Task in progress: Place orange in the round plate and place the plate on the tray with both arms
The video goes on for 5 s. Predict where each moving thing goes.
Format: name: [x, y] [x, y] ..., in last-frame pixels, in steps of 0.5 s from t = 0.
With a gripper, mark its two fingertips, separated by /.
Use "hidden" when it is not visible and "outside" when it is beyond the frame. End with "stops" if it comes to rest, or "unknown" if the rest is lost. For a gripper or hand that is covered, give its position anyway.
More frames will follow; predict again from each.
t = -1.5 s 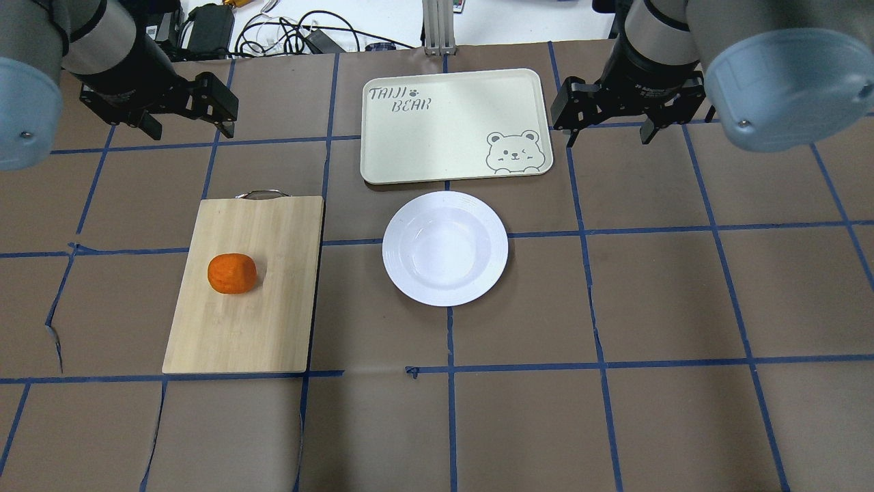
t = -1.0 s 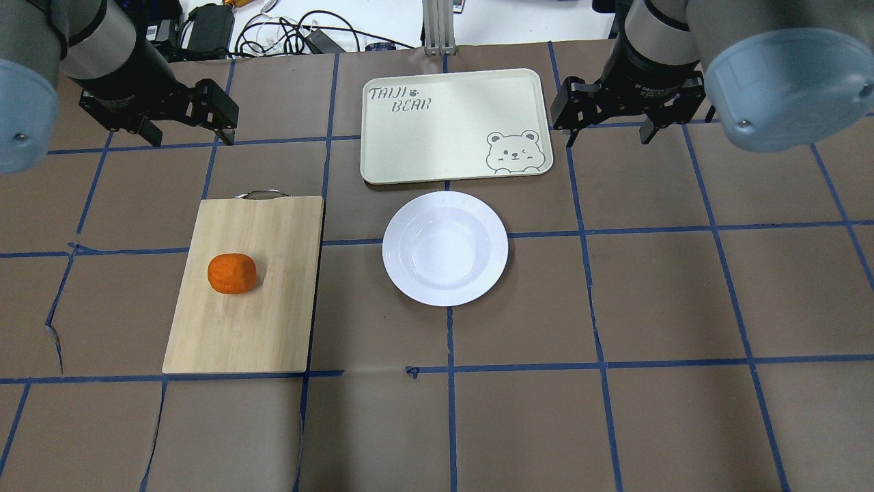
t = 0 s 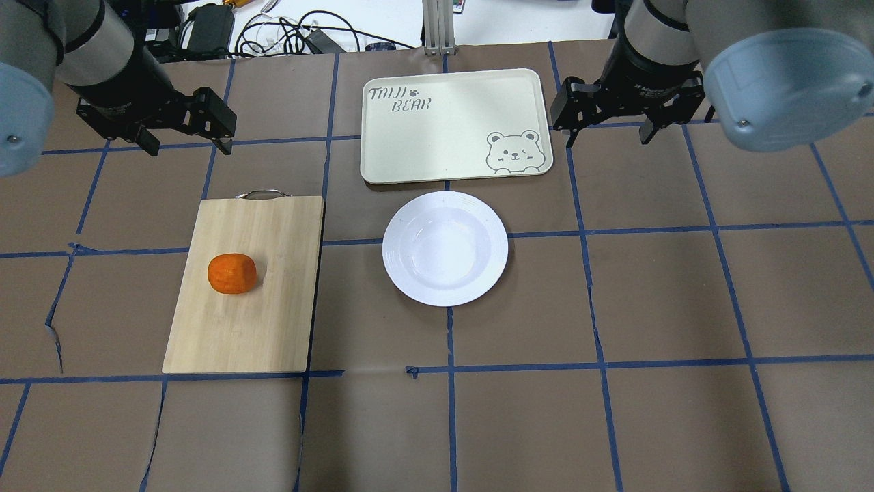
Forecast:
orange: [232, 273] [232, 273] [232, 273] [232, 273] [232, 273] [232, 273] [232, 273] [232, 273] [233, 275] [235, 277] [239, 241]
robot's left gripper: [160, 150]/[227, 149] [157, 156]/[223, 154] [157, 157]/[223, 154] [168, 174]/[231, 171] [170, 220]/[224, 220] [191, 241]/[240, 239] [208, 255]/[254, 252] [211, 261]/[256, 259] [213, 265]/[258, 263] [221, 272]/[256, 270] [225, 237]/[259, 235]

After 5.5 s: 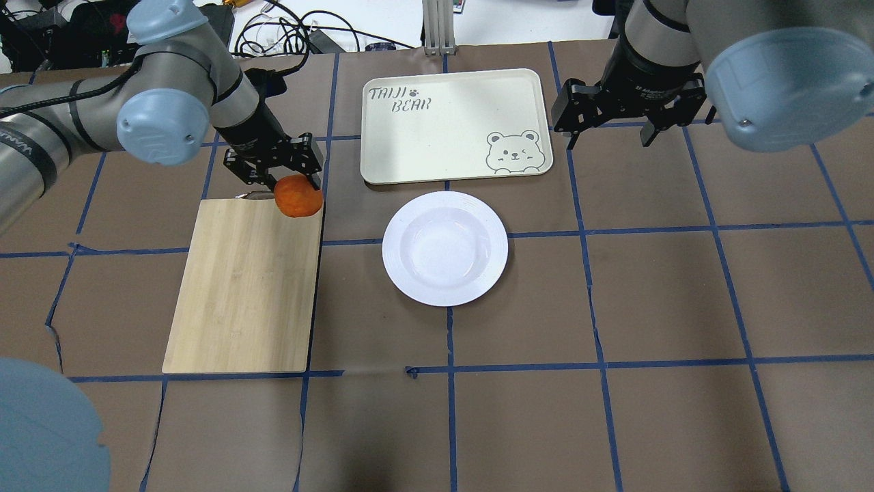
orange: [298, 195] [383, 200] [425, 223] [436, 235] [434, 228] stops
robot's left gripper: [285, 193]/[319, 186] [372, 194]/[406, 186] [407, 220]/[442, 212] [399, 212]/[447, 198] [304, 184]/[352, 170] [237, 174]/[284, 155] [230, 171]/[277, 152] stops
robot's right gripper: [571, 143]/[640, 141] [572, 143]/[641, 141] [572, 143]/[641, 141] [575, 142]/[643, 140] [578, 141]/[645, 142] [531, 157]/[585, 163] [485, 186]/[528, 197] [475, 206]/[515, 217] [472, 218]/[512, 230] [469, 229]/[508, 240] [461, 236]/[501, 247]

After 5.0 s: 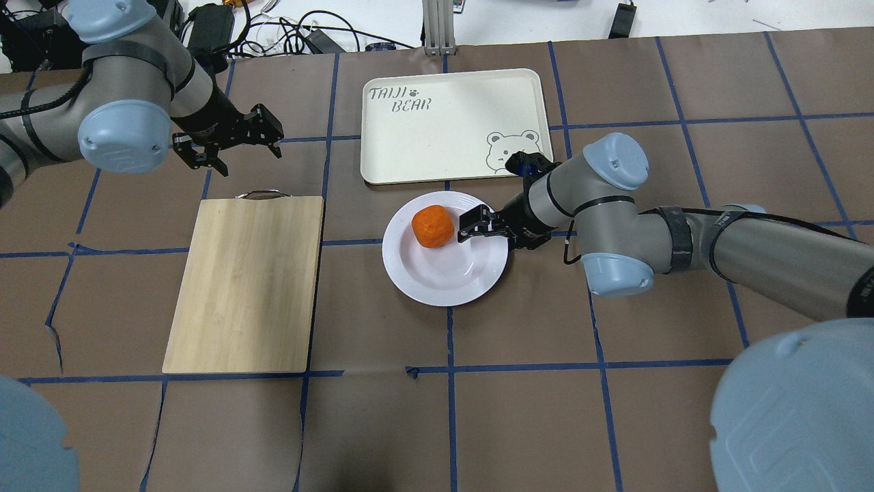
orange: [433, 225] [432, 225] [427, 225] [426, 219] [427, 182] [417, 108] [426, 105] [435, 101] stops
white round plate: [445, 249] [444, 249] [440, 247] [438, 242] [438, 202] [436, 118] [441, 118] [446, 119] stops
robot's left gripper: [229, 172]/[277, 154] [230, 172]/[278, 155] [231, 173]/[279, 156] [231, 174]/[279, 156] [231, 173]/[280, 156] [235, 169]/[284, 153] [231, 166]/[283, 153] [230, 167]/[282, 154] [228, 162]/[282, 150] [221, 159]/[277, 146] [196, 175]/[260, 162]
robot's right gripper: [461, 236]/[501, 247] [460, 240]/[498, 252] [464, 244]/[490, 253] [475, 242]/[478, 243] [476, 202]/[480, 203] [471, 125]/[474, 126] [472, 120]/[474, 122] [481, 116]/[499, 125] [504, 93]/[548, 103] [534, 74]/[590, 81] [568, 70]/[636, 70]

